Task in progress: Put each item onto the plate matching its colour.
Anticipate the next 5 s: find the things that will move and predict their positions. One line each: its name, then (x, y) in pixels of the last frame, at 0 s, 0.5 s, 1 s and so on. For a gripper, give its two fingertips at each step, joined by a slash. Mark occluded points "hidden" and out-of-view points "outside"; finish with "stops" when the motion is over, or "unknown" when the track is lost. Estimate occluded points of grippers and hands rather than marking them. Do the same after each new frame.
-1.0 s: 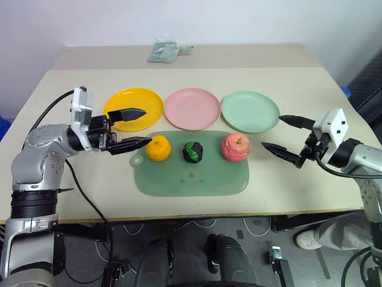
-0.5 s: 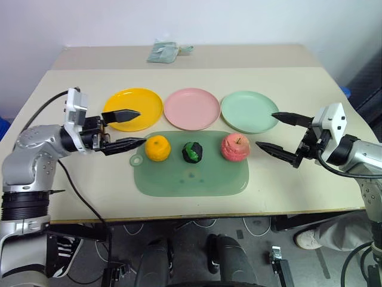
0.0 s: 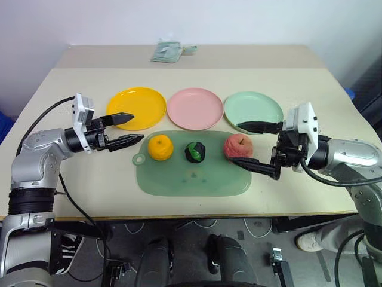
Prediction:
yellow-orange citrus fruit: (161, 148) (163, 147) (164, 148) (131, 93) (124, 110) (122, 112) stops
dark fruit with green top: (195, 152) (196, 152) (196, 152) (196, 152) (196, 152) (193, 152) (193, 152) (193, 152) (195, 146) (208, 126) (242, 113)
left gripper: (134, 116)/(144, 136) (155, 130)/(164, 148) (165, 135)/(172, 151) (124, 83)/(142, 90) (114, 93)/(137, 98) (137, 124)/(146, 142) (138, 126)/(147, 148) (140, 128)/(147, 153) (139, 126)/(146, 152) (137, 120)/(146, 144) (139, 116)/(150, 139)
right gripper: (237, 125)/(228, 158) (233, 132)/(224, 165) (235, 132)/(224, 163) (242, 96)/(223, 121) (229, 101)/(210, 126) (221, 124)/(207, 151) (209, 131)/(195, 155) (196, 138)/(184, 160) (194, 137)/(184, 152) (207, 116)/(196, 127) (239, 107)/(228, 113)

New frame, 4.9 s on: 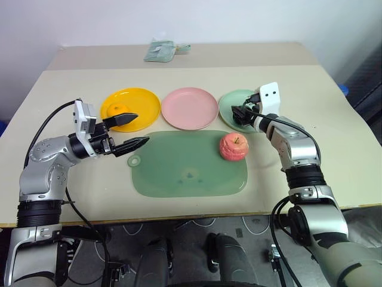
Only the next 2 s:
dark fruit with green top: (242, 115) (242, 104) (242, 104) hidden (241, 103)
pinkish-red apple: (234, 146) (236, 147) (239, 148) (205, 109) (195, 112)
left gripper: (138, 115)/(150, 138) (143, 118)/(151, 143) (142, 125)/(147, 150) (132, 108)/(148, 125) (129, 114)/(147, 129)
right gripper: (241, 106)/(232, 110) (230, 112)/(214, 127) (236, 133)/(225, 152) (207, 93)/(191, 111) (199, 95)/(182, 110)

